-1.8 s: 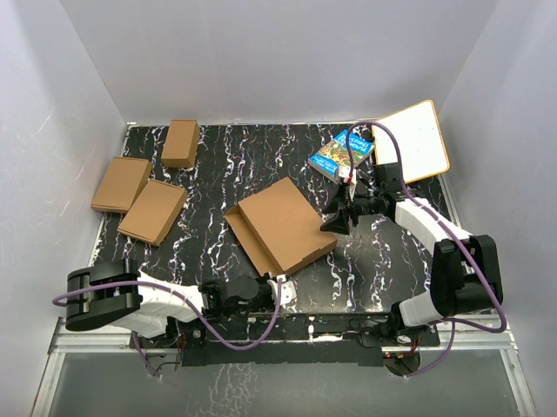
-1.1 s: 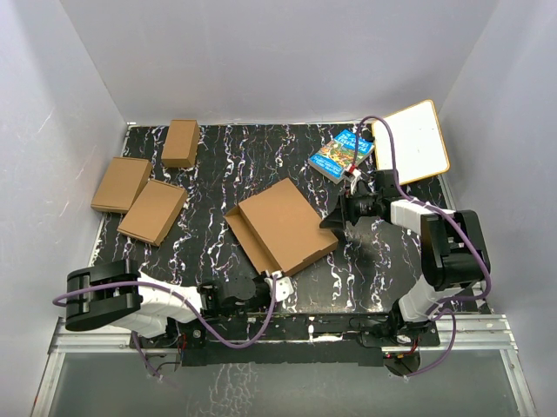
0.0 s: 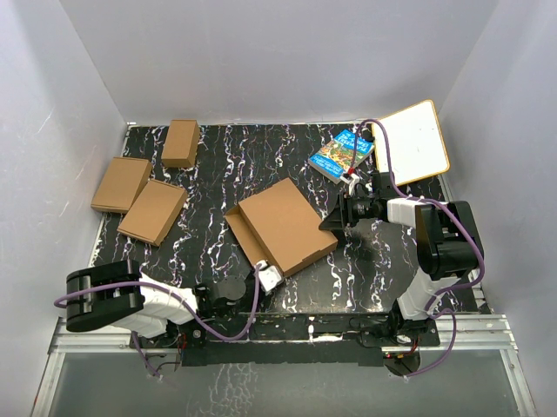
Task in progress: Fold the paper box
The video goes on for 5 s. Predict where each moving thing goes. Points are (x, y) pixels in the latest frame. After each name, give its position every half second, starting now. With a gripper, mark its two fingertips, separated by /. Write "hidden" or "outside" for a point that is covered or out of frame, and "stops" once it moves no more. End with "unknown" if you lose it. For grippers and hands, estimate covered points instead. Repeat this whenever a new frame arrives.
robot's left gripper: (281, 279)/(282, 280) (279, 278)/(280, 279) (277, 277)/(278, 278) (277, 276)/(277, 277) (275, 276)/(276, 278) (277, 275)/(278, 276) (277, 274)/(277, 275) (279, 271)/(280, 272) (277, 265)/(282, 270) (265, 246)/(281, 257) (231, 226)/(255, 221)

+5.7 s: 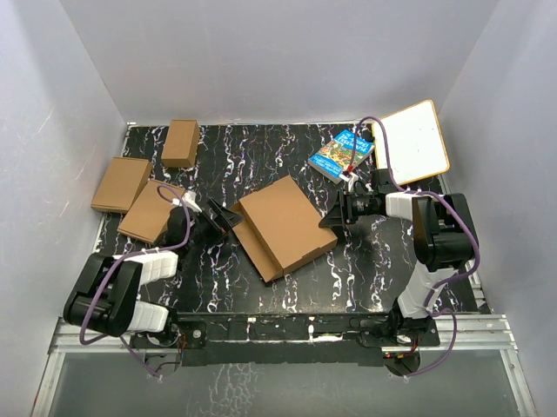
robot's left gripper: (228, 231)/(243, 216) (231, 225)/(245, 209) (233, 219)/(244, 205) (235, 213)/(243, 204) (240, 207)/(244, 202) (229, 217)/(244, 203) (227, 228)/(243, 213) (247, 258)/(261, 243) (258, 276)/(273, 262) (265, 271)/(278, 258) (270, 268)/(278, 259)

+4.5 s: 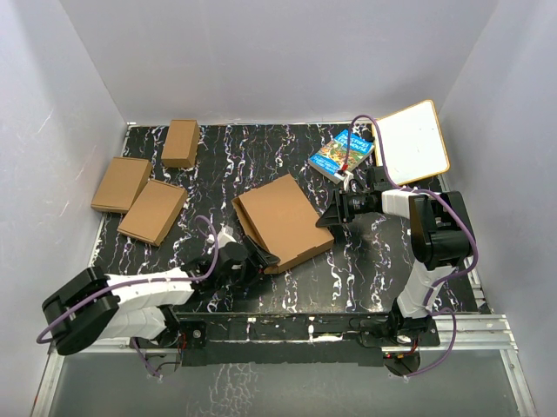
robot's left gripper: (265, 271)/(278, 258) (270, 268)/(278, 259) (276, 263)/(279, 260) (266, 266)/(278, 257) (235, 242)/(257, 231) (215, 228)/(234, 215) (216, 222)/(232, 207) (223, 214)/(236, 199) (234, 207)/(242, 199) (239, 197)/(241, 196) (229, 198)/(241, 192)

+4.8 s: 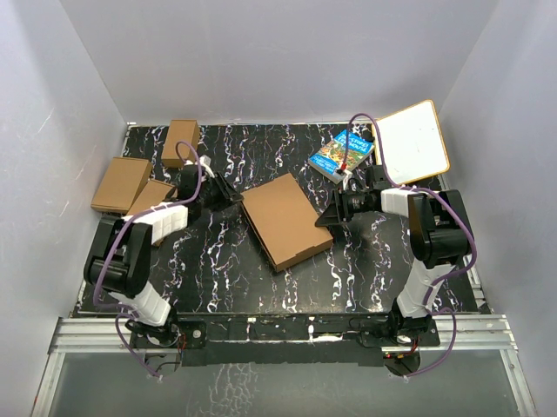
large brown cardboard box: (285, 222) (285, 221) (285, 220) (285, 219) (285, 217) (267, 203) (257, 206) (269, 207) (272, 213) (272, 220) (272, 220)
robot's left gripper: (236, 201)/(242, 197) (222, 213)/(239, 204) (242, 233)/(256, 220) (256, 233)/(269, 221) (266, 224)/(274, 216) (249, 213)/(260, 205) (240, 177)/(260, 182) (281, 201)/(284, 219) (283, 217)/(285, 246) (284, 227)/(297, 257) (209, 181)/(231, 176)
robot's right gripper: (315, 223)/(320, 221) (319, 218)/(323, 216) (321, 222)/(323, 223) (322, 222)/(324, 223) (322, 222)/(325, 222) (338, 207)/(344, 204) (344, 203)/(350, 201) (353, 200)/(360, 199) (353, 200)/(360, 199) (353, 205)/(359, 202) (369, 168)/(390, 148)

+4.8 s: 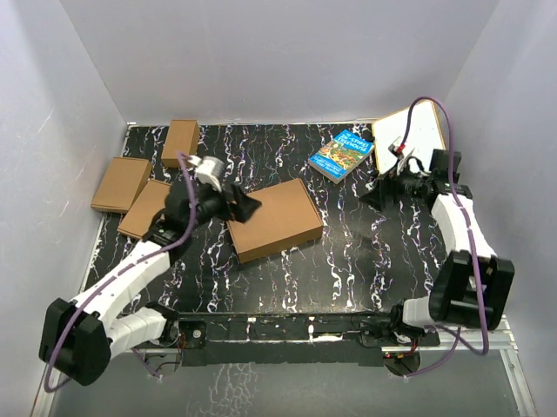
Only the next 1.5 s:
robot's left gripper: (237, 196)/(260, 202) (182, 118)/(208, 113) (179, 107)/(205, 106) (180, 111)/(207, 110)
robot's right gripper: (359, 196)/(375, 180) (393, 100)/(426, 78) (402, 82)/(439, 68) (405, 81)/(442, 69)

